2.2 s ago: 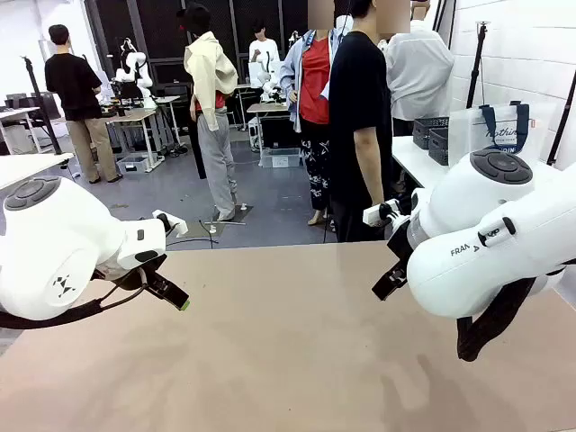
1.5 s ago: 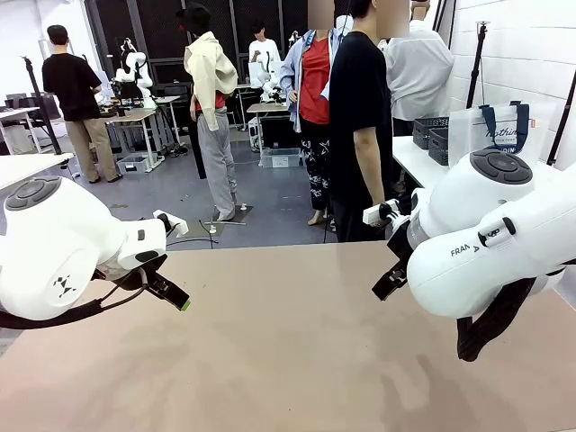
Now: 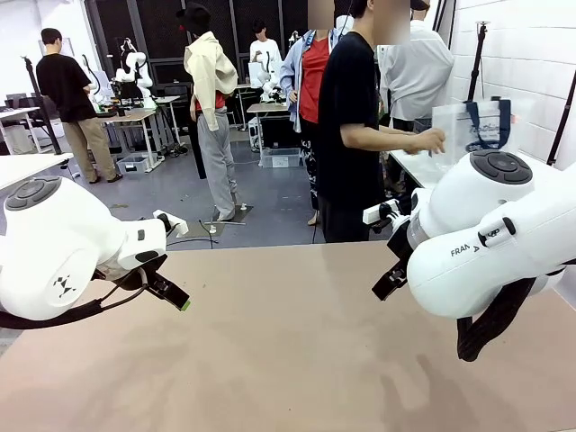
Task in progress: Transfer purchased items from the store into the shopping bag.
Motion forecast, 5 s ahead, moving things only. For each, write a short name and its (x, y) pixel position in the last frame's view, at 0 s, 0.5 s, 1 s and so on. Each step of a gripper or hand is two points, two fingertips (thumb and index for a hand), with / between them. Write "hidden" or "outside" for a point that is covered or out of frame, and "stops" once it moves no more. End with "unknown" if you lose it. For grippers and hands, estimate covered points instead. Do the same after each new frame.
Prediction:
translucent shopping bag with navy handles: (481, 138) (447, 140) (397, 159) (337, 202) (312, 232) (307, 240) (303, 249) (300, 254) stops
hand on the left: (440, 135)/(445, 141) (399, 134)/(406, 145) (354, 141)/(359, 154) (312, 162)/(311, 174) (292, 180)/(289, 193) (284, 189)/(280, 202) (276, 198)/(271, 211) (273, 210)/(269, 222) (282, 221)/(279, 233) (309, 229)/(307, 241) (365, 231)/(363, 240)
hand on the right: (435, 136)/(442, 142) outside outside (361, 209)/(361, 229) (344, 227)/(351, 252) (350, 218)/(356, 237) (356, 208)/(361, 222) (366, 207)/(370, 218) (374, 212)/(377, 224) (373, 209)/(376, 221) outside

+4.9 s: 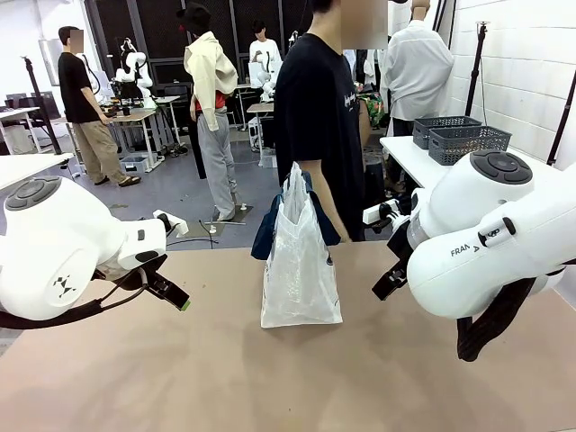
dark gray plastic basket: (469, 145) (469, 145) (469, 145) (470, 144) (478, 139) (486, 142) (472, 162) (449, 197) (446, 240) (448, 260) (452, 271)
brown spiral notebook: hidden hidden hidden hidden hidden hidden (464, 169) (438, 204) (431, 242) (432, 262) (434, 272)
hand on the left: (352, 244)/(347, 254) (416, 177)/(423, 185) (461, 142)/(467, 151) (455, 140)/(465, 152) (460, 136)/(471, 148) (458, 140)/(468, 152) (423, 154)/(434, 166) (391, 174)/(398, 192) (387, 195)/(388, 220) (391, 211)/(389, 240) (391, 220)/(388, 249)
hand on the right: outside (404, 140)/(403, 149) outside outside (437, 126)/(445, 130) (438, 126)/(446, 128) (421, 135)/(423, 142) (407, 160)/(412, 172) (413, 190)/(418, 207) (418, 204)/(423, 221) (418, 211)/(425, 229)
robot's left gripper: (186, 307)/(157, 290) (204, 299)/(175, 289) (215, 231)/(184, 231) (234, 203)/(204, 205) (245, 201)/(210, 209) (263, 189)/(227, 202) (277, 198)/(241, 212) (288, 194)/(253, 209) (294, 202)/(259, 216) (292, 208)/(258, 220) (283, 211)/(264, 217)
robot's right gripper: (408, 275)/(378, 297) (389, 266)/(359, 285) (375, 195)/(343, 208) (352, 163)/(319, 173) (348, 163)/(315, 173) (336, 173)/(301, 182) (335, 185)/(300, 193) (337, 194)/(303, 201) (335, 194)/(300, 200) (334, 196)/(300, 201) (322, 211)/(305, 212)

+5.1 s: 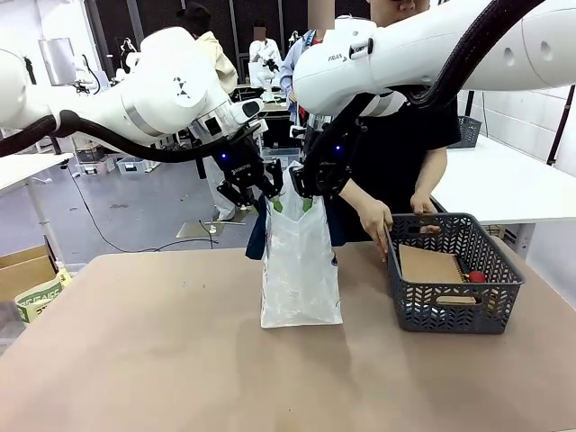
translucent shopping bag with navy handles: (299, 251) (290, 247) (283, 248) (280, 252) (278, 257) stops
brown spiral notebook: (435, 274) (435, 274) (435, 248) (415, 207) (380, 168) (364, 165) hidden hidden (320, 131) (287, 134) (279, 159)
small black item: hidden hidden (415, 272) (415, 272) (415, 272) (415, 270) (419, 264) (420, 257) (420, 249) (410, 182) hidden
hand on the left: (391, 221)/(388, 251) (391, 221)/(388, 251) (407, 204)/(400, 224) (395, 179)/(387, 193) (357, 157)/(355, 171) (344, 151)/(344, 166) (340, 149)/(339, 163) (327, 137)/(323, 148) (312, 122)/(304, 131) (274, 108)/(263, 107) (266, 127)/(258, 123)
hand on the right: (419, 212)/(426, 230) (424, 231)/(447, 246) (444, 216)/(462, 227) (451, 220)/(464, 230) (452, 273)/(472, 283) (411, 263)/(441, 278) (421, 250)/(439, 270) (428, 243)/(439, 264) (430, 237)/(436, 259) (415, 171)/(411, 192) (398, 153)/(391, 168)
robot's left gripper: (280, 213)/(264, 218) (246, 217)/(245, 217) (225, 220)/(225, 220) (213, 228)/(212, 228) stops
robot's right gripper: (320, 212)/(306, 212) (323, 207)/(322, 207) (336, 210)/(336, 210) (343, 212)/(342, 212) (345, 226)/(345, 226) stops

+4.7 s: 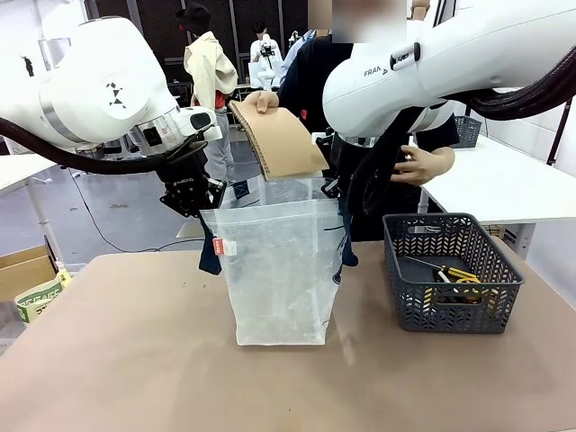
brown spiral notebook: (280, 140) (279, 171) (282, 241) (284, 293) stops
small black item: (396, 159) hidden hidden hidden (270, 178) (279, 248) (286, 304) stops
yellow tape measure: (466, 289) (466, 289) (466, 289) (466, 289) (466, 289) (466, 289) (466, 289) (466, 289) hidden hidden (463, 277)
hand on the left: (262, 112)/(252, 107) (269, 138)/(262, 134) (278, 170)/(266, 173) (268, 98)/(243, 120) (259, 115)/(236, 132) (299, 144)/(285, 158) (344, 181)/(337, 192) (409, 250)/(402, 263) (444, 283)/(439, 297) (449, 286)/(446, 301) (447, 273)/(440, 285)
hand on the right: (401, 149)/(394, 167) (395, 156)/(389, 168) (386, 153)/(380, 167) (335, 141)/(334, 160) (281, 153)/(293, 178) (340, 160)/(343, 180) (395, 180)/(394, 194) (436, 247)/(449, 258) (452, 275)/(472, 284) (453, 275)/(472, 284) (445, 267)/(468, 277)

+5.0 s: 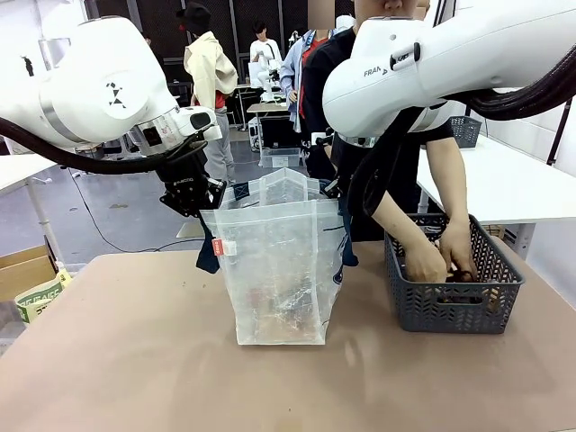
yellow tape measure: (463, 277) (445, 206) hidden (308, 136) (287, 152) (281, 225) (283, 280) stops
yellow and black screwdriver: (438, 265) (438, 265) (438, 265) (438, 265) (438, 265) (438, 265) (438, 265) (438, 265) (429, 248) (407, 205) (350, 176)
yellow tape roll: (491, 299) (491, 299) (491, 299) (491, 299) (491, 299) (491, 299) (491, 299) (491, 299) (491, 299) (491, 299) (410, 227)
hand on the left: (447, 273)/(440, 285) (407, 186)/(400, 202) (301, 142)/(298, 157) (282, 187)/(265, 202) (276, 145)/(260, 165) (294, 112)/(290, 122) (337, 142)/(334, 154) (389, 225)/(381, 235) (418, 253)/(408, 262) (412, 198)/(406, 210) (355, 169)/(348, 179)
hand on the right: (445, 267)/(468, 277) (446, 200)/(458, 219) (355, 144)/(354, 161) (303, 129)/(301, 147) (277, 147)/(281, 161) (278, 185)/(294, 201) (386, 165)/(385, 180) (419, 225)/(425, 235) (448, 266)/(462, 271) (469, 278)/(493, 282) (399, 213)/(412, 222)

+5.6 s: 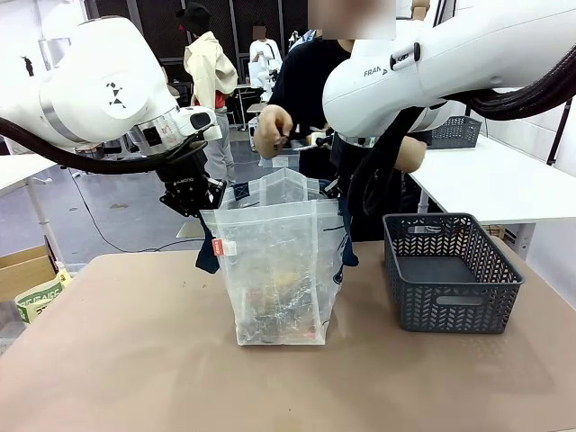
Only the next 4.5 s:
dark gray plastic basket: (453, 273) (453, 273) (453, 273) (453, 273) (453, 273) (453, 273) (453, 273) (453, 273) (449, 265) (443, 254)
yellow and black screwdriver: (282, 141) (257, 178) (256, 187) (265, 311) stops
yellow tape roll: (314, 140) (270, 168) (273, 197) (305, 321) (306, 315) (306, 315) (306, 315) (306, 315) (307, 317) (308, 320)
hand on the left: (285, 134)/(278, 143) (261, 164)/(253, 172) (259, 175)/(252, 185) (273, 164)/(265, 174) (312, 159)/(306, 170) (290, 217)/(286, 229) (294, 218)/(290, 230) (292, 218)/(289, 230) (314, 215)/(310, 230) (355, 212)/(351, 231)
hand on the right: (315, 134)/(314, 151) (278, 166)/(282, 186) (282, 193)/(293, 206) (275, 181)/(287, 194) (394, 171)/(400, 183) (414, 225)/(423, 234) (414, 225)/(422, 235) (412, 221)/(421, 233) (414, 210)/(423, 226) (420, 203)/(429, 217)
robot's left gripper: (214, 230)/(214, 230) (214, 230)/(214, 230) (214, 230)/(214, 230) (214, 230)/(214, 230) (214, 230)/(214, 230) (214, 230)/(214, 230) (214, 230)/(214, 230) (217, 231)/(216, 231) (233, 231)/(232, 231) (254, 234)/(254, 234)
robot's right gripper: (344, 224)/(344, 224) (344, 224)/(344, 224) (344, 224)/(344, 224) (344, 224)/(344, 224) (344, 224)/(344, 224) (344, 224)/(344, 224) (344, 224)/(344, 224) (343, 225)/(342, 225) (326, 227)/(326, 227) (308, 236)/(307, 236)

